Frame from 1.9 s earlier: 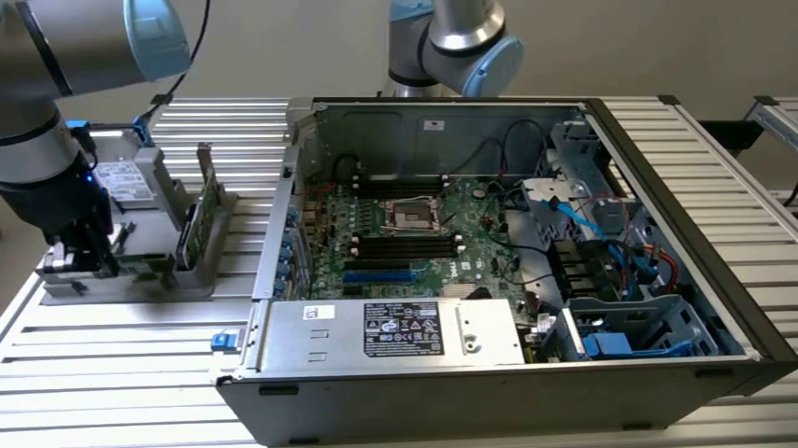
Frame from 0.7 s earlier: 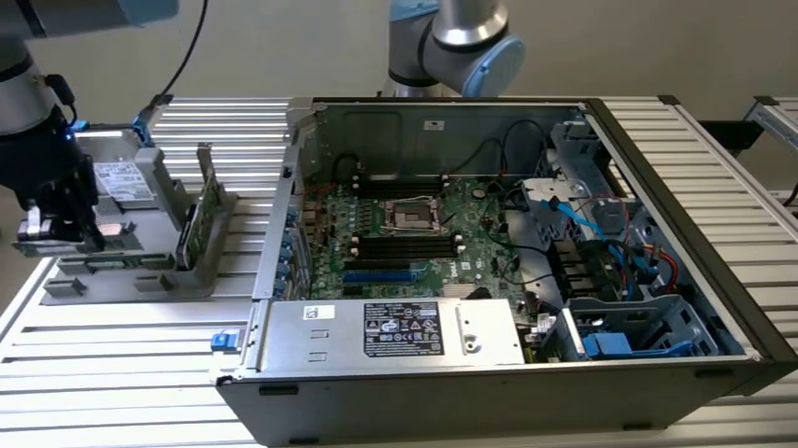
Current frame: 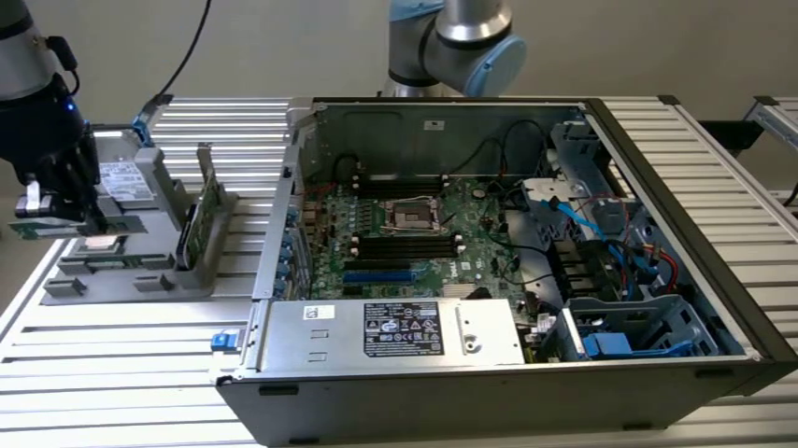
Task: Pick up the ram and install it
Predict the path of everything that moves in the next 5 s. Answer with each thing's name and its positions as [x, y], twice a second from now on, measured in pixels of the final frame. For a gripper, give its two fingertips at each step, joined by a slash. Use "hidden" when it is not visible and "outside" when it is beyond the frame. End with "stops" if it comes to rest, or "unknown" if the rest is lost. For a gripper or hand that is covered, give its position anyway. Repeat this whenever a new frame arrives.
green RAM stick: [77, 227] [87, 216] [96, 206] [108, 196] [119, 186] [130, 176] [144, 167] [158, 159] [176, 154] [195, 150] [216, 150]
gripper: [94, 228]/[93, 230] [104, 217]/[103, 220] [115, 207]/[114, 209] [127, 196]/[126, 199] [139, 186]/[139, 189] [152, 176]/[151, 179] [165, 167]/[164, 170] [180, 160]/[180, 163] [197, 153]/[196, 155] [217, 150]/[216, 153] [237, 149]/[237, 152]

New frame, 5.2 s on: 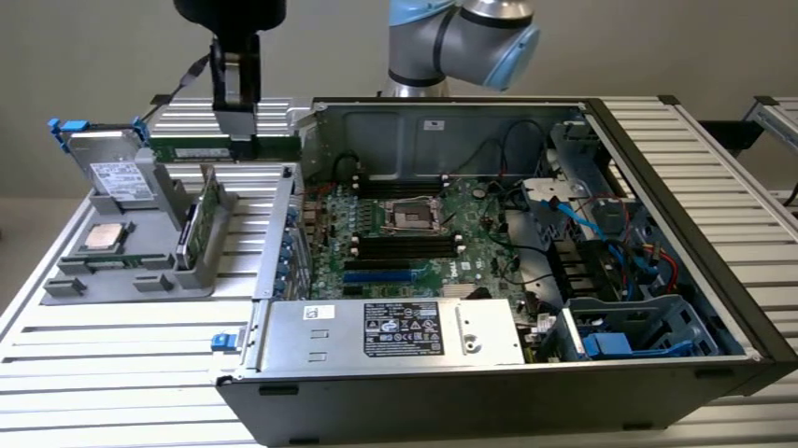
green RAM stick: [224, 149] [249, 149] [273, 149] [295, 148] [323, 147] [347, 146] [367, 143] [387, 141] [406, 139] [414, 137] [417, 136]
gripper: [245, 149]/[245, 152] [270, 149]/[270, 151] [294, 148]/[294, 151] [318, 148]/[318, 150] [342, 147]/[342, 150] [365, 145]/[366, 148] [389, 142]/[390, 144] [407, 139]/[408, 141] [422, 137]/[423, 140] [428, 136]/[430, 139] [430, 134]/[431, 137]

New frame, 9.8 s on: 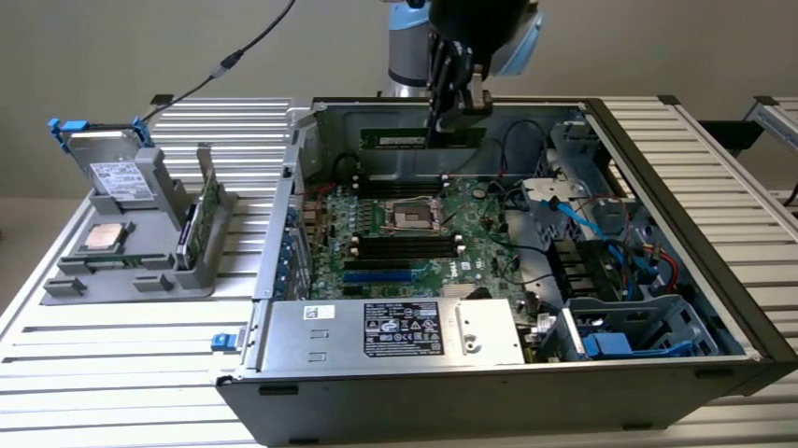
green RAM stick: [423, 138] [422, 145] [421, 152] [420, 157] [419, 161] [417, 161] [416, 162] [415, 166] [415, 169] stops
gripper: [435, 138]/[436, 140] [434, 145]/[435, 147] [433, 151]/[434, 154] [433, 158]/[434, 160] [432, 160]/[432, 162] [430, 160]/[431, 162] [428, 162]/[429, 165] [427, 167]/[428, 169] [426, 170]/[427, 172] stops

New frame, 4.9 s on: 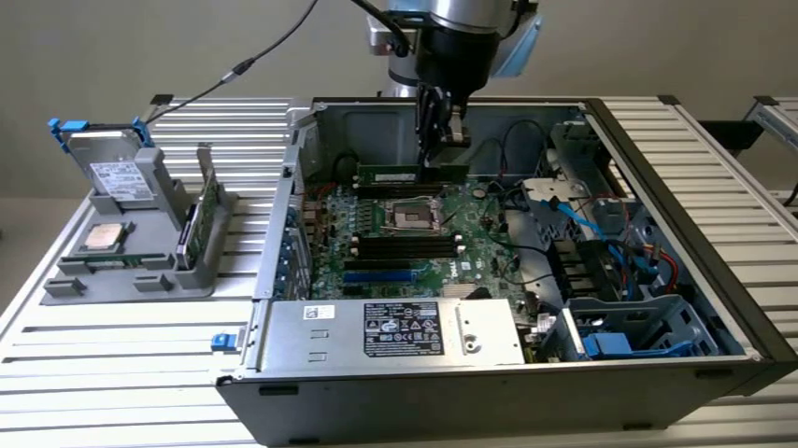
green RAM stick: [413, 174] [413, 177] [411, 181] [409, 187] [408, 190] [407, 194] [407, 199] [407, 207] [407, 214] [408, 219] [409, 223]
gripper: [424, 175]/[425, 177] [423, 178]/[424, 180] [422, 182]/[423, 184] [420, 187]/[421, 189] [418, 192]/[418, 194] [417, 197]/[417, 199] [416, 203]/[417, 205] [417, 211]/[417, 214] [416, 218]/[417, 220] [418, 221]/[418, 223] [420, 224]/[420, 226]

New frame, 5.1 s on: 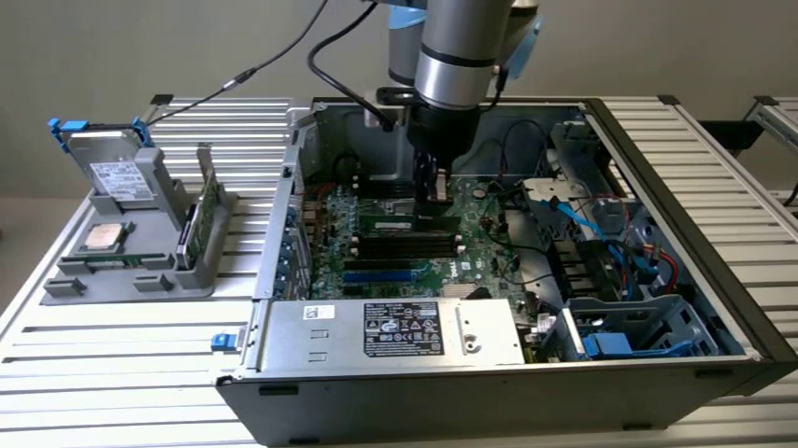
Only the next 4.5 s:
green RAM stick: [409, 224] [410, 228] [410, 230] [409, 231] [408, 233] [407, 235] stops
gripper: [420, 225]/[420, 227] [421, 228]/[421, 230] [420, 230]/[421, 232] [419, 231]/[420, 233] [418, 234]/[419, 236] [418, 236]/[418, 238] stops

